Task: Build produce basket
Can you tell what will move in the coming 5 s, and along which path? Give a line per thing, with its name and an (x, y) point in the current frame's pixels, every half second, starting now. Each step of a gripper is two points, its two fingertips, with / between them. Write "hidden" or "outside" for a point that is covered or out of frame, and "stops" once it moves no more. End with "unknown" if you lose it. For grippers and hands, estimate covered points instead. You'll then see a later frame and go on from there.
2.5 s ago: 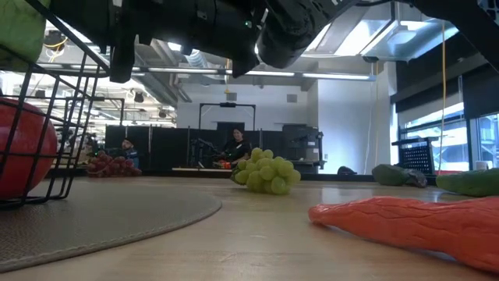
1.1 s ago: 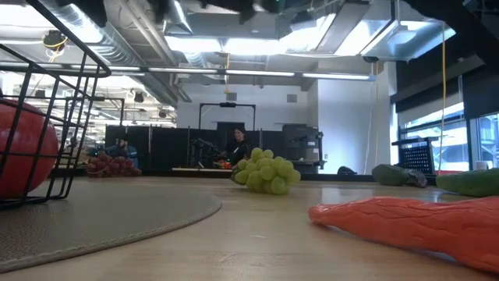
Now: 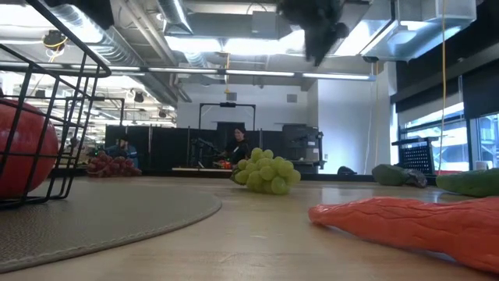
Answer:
green cucumber: (476, 183) (476, 183) (476, 183) (477, 183) (483, 183) (464, 178) (380, 155) (265, 55) (212, 2) hidden hidden
robot's right gripper: (306, 62)/(314, 66) (345, 61)/(354, 64) (403, 101)/(418, 98) (448, 162)/(465, 158) (470, 188)/(490, 182) (474, 193)/(486, 189) (355, 155)/(363, 158) (247, 27)/(251, 38) outside outside outside

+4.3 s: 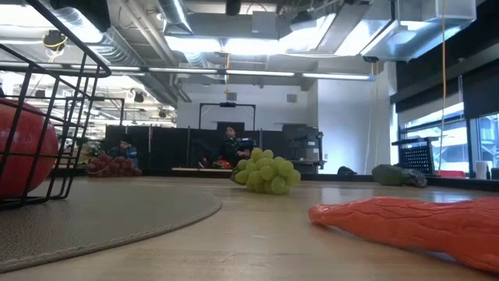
green cucumber: hidden hidden hidden (8, 5) (11, 18) (17, 39) (13, 55) (9, 72) hidden hidden hidden
robot's left gripper: (108, 29)/(110, 26) (110, 30)/(112, 26) (116, 36)/(118, 33) (115, 37)/(117, 34) (115, 37)/(117, 34) (115, 37)/(117, 34) (115, 37)/(117, 34) (115, 37)/(117, 34) (115, 37)/(116, 34) (110, 35)/(112, 32) (96, 35)/(99, 32)
robot's right gripper: outside outside outside outside outside outside outside outside outside outside (183, 53)/(195, 71)

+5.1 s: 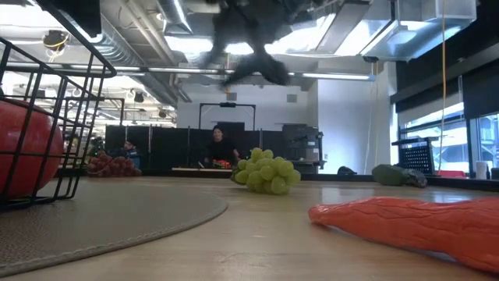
green grape bunch: (266, 172) (266, 172) (266, 173) (265, 174) (266, 172) (264, 173) (261, 173) (252, 170) (230, 152) (179, 76) (139, 8)
robot's right gripper: (200, 71)/(215, 87) (258, 121)/(274, 128) (254, 148)/(270, 155) (265, 167)/(281, 172) (268, 169)/(279, 172) (267, 169)/(278, 172) (254, 162)/(265, 168) (253, 172)/(259, 175) (230, 144)/(231, 145) (190, 59)/(190, 59) outside

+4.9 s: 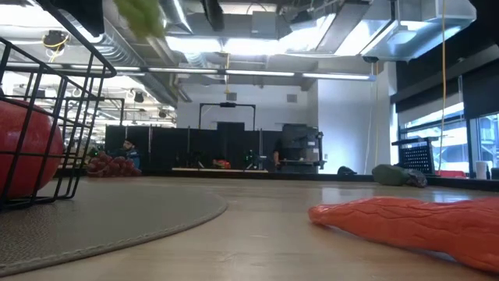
green grape bunch: (139, 8) hidden (61, 4) (11, 37) (8, 60) (12, 65) (17, 73) (21, 80) (25, 86) stops
round red fruit: (16, 148) (16, 148) (16, 148) (16, 148) (15, 148) (11, 148) (10, 148) stops
robot's left gripper: (99, 35)/(103, 31) (100, 34)/(103, 31) (106, 30)/(107, 26) (107, 25)/(108, 20) (109, 24)/(110, 19) (109, 24)/(110, 19) (108, 24)/(110, 19) (108, 24)/(110, 19) (108, 24)/(109, 20) (107, 25)/(109, 20) (104, 38)/(109, 35)
robot's right gripper: outside outside outside outside outside (13, 5)/(17, 13) outside/(14, 8) (13, 3)/(25, 26) outside outside (184, 8)/(189, 16)

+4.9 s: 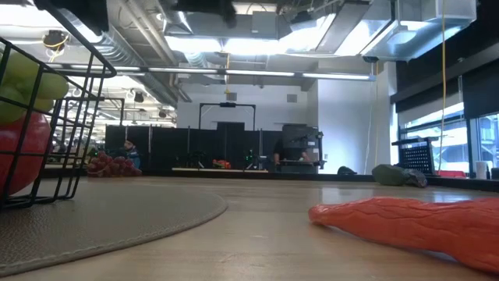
robot's left gripper: (103, 33)/(108, 29) (112, 61)/(118, 59) (132, 93)/(138, 93) (149, 98)/(155, 97) (185, 82)/(186, 78) (183, 88)/(182, 85) stops
robot's right gripper: outside/(170, 8) (256, 28)/(258, 33) (319, 57)/(323, 61) (356, 92)/(362, 94) (374, 119)/(380, 119) (366, 120)/(372, 121) (366, 120)/(373, 120) (365, 121)/(372, 121) (368, 120)/(386, 118) (362, 121)/(382, 119) (364, 132)/(381, 128)

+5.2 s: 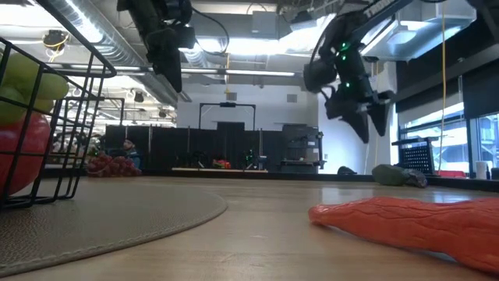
dark green avocado: (390, 175) (390, 175) (390, 175) (390, 175) (391, 175) (378, 166) (343, 145) (308, 123) (261, 82) (195, 11) hidden
robot's left gripper: (180, 90)/(181, 88) (180, 90)/(181, 88) (180, 90)/(181, 88) (180, 90)/(181, 88) (180, 90)/(181, 88) (180, 90)/(181, 88) (180, 90)/(181, 88) (180, 90)/(181, 88) (183, 75)/(182, 71) (152, 9)/(148, 3) outside
robot's right gripper: (367, 142)/(382, 136) (377, 160)/(387, 150) (378, 166)/(388, 154) (377, 167)/(388, 157) (381, 175)/(391, 162) (386, 184)/(394, 174) (383, 180)/(387, 175) (321, 148)/(323, 146) (266, 92)/(270, 95) (189, 9)/(196, 22) outside

